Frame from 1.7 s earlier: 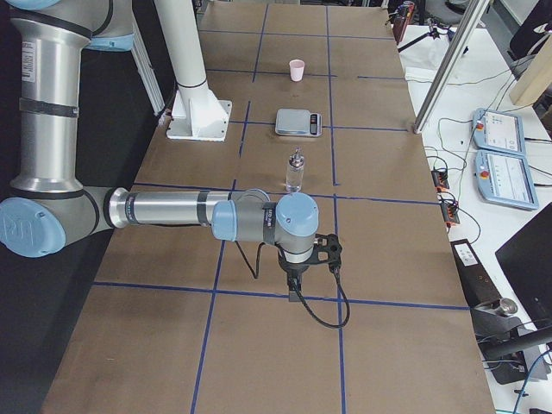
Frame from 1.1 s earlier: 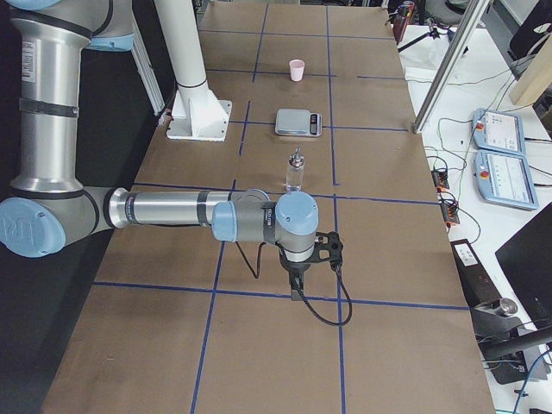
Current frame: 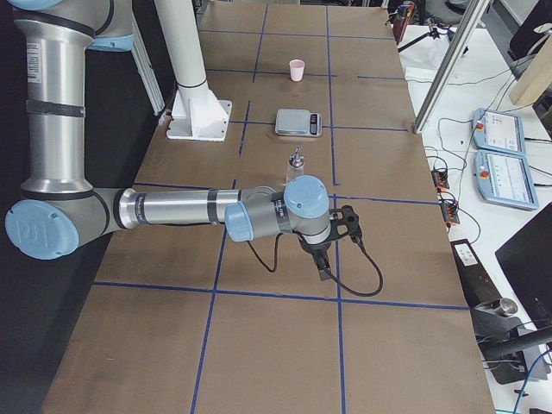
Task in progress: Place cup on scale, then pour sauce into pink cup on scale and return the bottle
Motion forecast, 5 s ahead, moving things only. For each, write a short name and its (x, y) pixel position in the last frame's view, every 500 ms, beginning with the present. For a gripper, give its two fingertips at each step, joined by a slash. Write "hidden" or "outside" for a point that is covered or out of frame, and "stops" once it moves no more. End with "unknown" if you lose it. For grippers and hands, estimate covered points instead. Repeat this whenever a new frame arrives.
pink cup: (297, 70) (297, 70) (297, 70) (297, 70) (297, 70) (297, 70) (298, 70) (307, 74) (316, 78) (322, 84) (312, 96)
robot's left gripper: outside outside outside (322, 2)/(317, 8) (308, 38)/(306, 43) (302, 58)/(302, 62) (305, 63)/(305, 66) (307, 63)/(307, 63) (321, 63)/(321, 63) (326, 76)/(326, 77) (315, 93)/(314, 94)
robot's right gripper: (316, 243)/(326, 272) (321, 234)/(331, 263) (324, 229)/(334, 258) (323, 230)/(333, 258) (321, 231)/(331, 260) (320, 232)/(329, 261) stops

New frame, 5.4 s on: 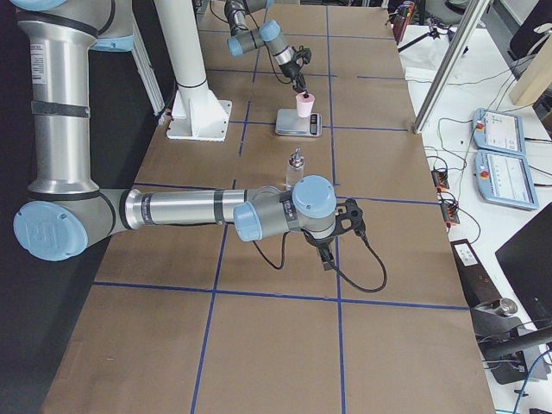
robot's left gripper: (311, 97)/(311, 98) (307, 100)/(307, 100) (307, 100)/(307, 101) (307, 97)/(306, 101) (311, 82)/(308, 90) (331, 57)/(325, 67) (347, 17)/(336, 27) outside outside stops
robot's right gripper: (318, 233)/(327, 262) (317, 233)/(327, 262) (317, 233)/(326, 262) (317, 233)/(326, 262) (319, 229)/(328, 258) (323, 207)/(330, 236) (319, 175)/(325, 203) (305, 137)/(307, 162) (283, 128)/(284, 150) (271, 139)/(271, 159) (274, 155)/(275, 173)

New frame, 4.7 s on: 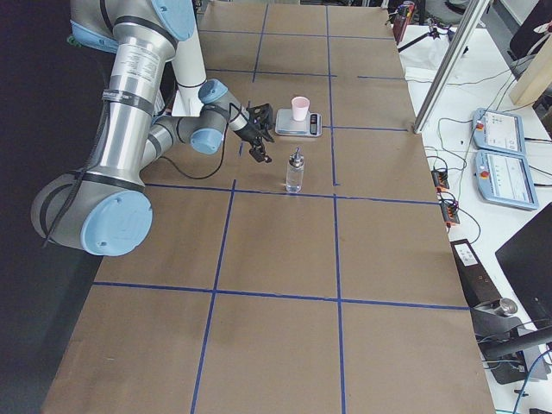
clear glass sauce bottle with metal spout: (295, 173) (295, 173) (295, 173) (295, 173) (295, 173) (295, 173) (295, 173) (299, 168) (303, 162) (305, 150) (306, 135)
robot's right gripper: (271, 146)/(271, 165) (275, 161)/(276, 178) (284, 164)/(287, 181) (294, 167)/(296, 184) (297, 165)/(299, 182) (298, 166)/(300, 182) (301, 168)/(303, 180) (304, 163)/(306, 175) (308, 158)/(311, 167) (311, 149)/(315, 158) (313, 141)/(318, 146)

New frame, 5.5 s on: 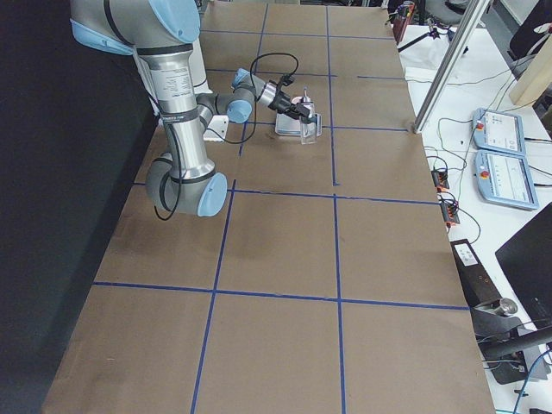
robot's right gripper: (310, 123)/(316, 121) (310, 120)/(316, 112) (311, 121)/(318, 110) (314, 119)/(320, 107) (316, 124)/(322, 111) (317, 124)/(322, 111) (317, 124)/(322, 111) (317, 124)/(323, 111) (317, 123)/(323, 111) (317, 120)/(323, 108) (313, 112)/(319, 103)

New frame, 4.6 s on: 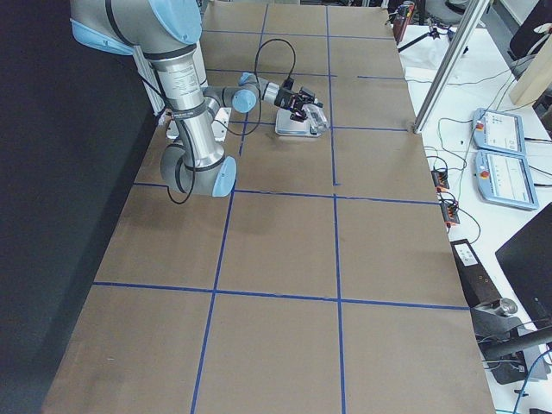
clear glass sauce bottle with metal spout: (314, 117) (311, 110) (305, 121) (299, 134) (295, 147) (295, 158) (296, 165) (297, 170) stops
robot's right gripper: (317, 120)/(323, 108) (312, 110)/(318, 103) (304, 106)/(309, 109) (302, 123)/(305, 133) (300, 145)/(302, 157) (300, 155)/(302, 167) (302, 161)/(303, 172) (303, 166)/(304, 177) (303, 167)/(305, 178) (303, 168)/(304, 180) (302, 167)/(303, 183)

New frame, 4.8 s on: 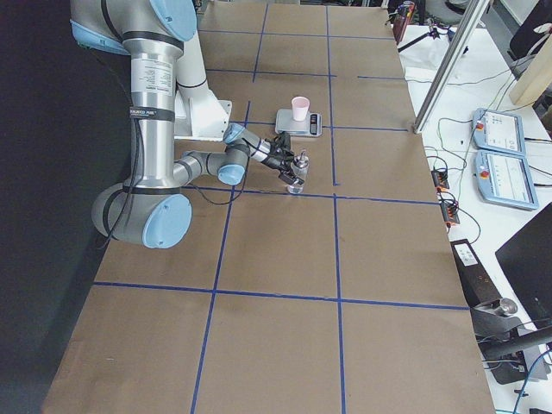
robot's right gripper: (303, 168)/(304, 182) (303, 167)/(303, 183) (303, 166)/(303, 182) (295, 166)/(295, 183) (283, 171)/(284, 188) (274, 184)/(276, 203) (291, 209)/(296, 229) (321, 254)/(327, 279) (339, 282)/(347, 312) (332, 295)/(338, 327) (326, 286)/(328, 320)

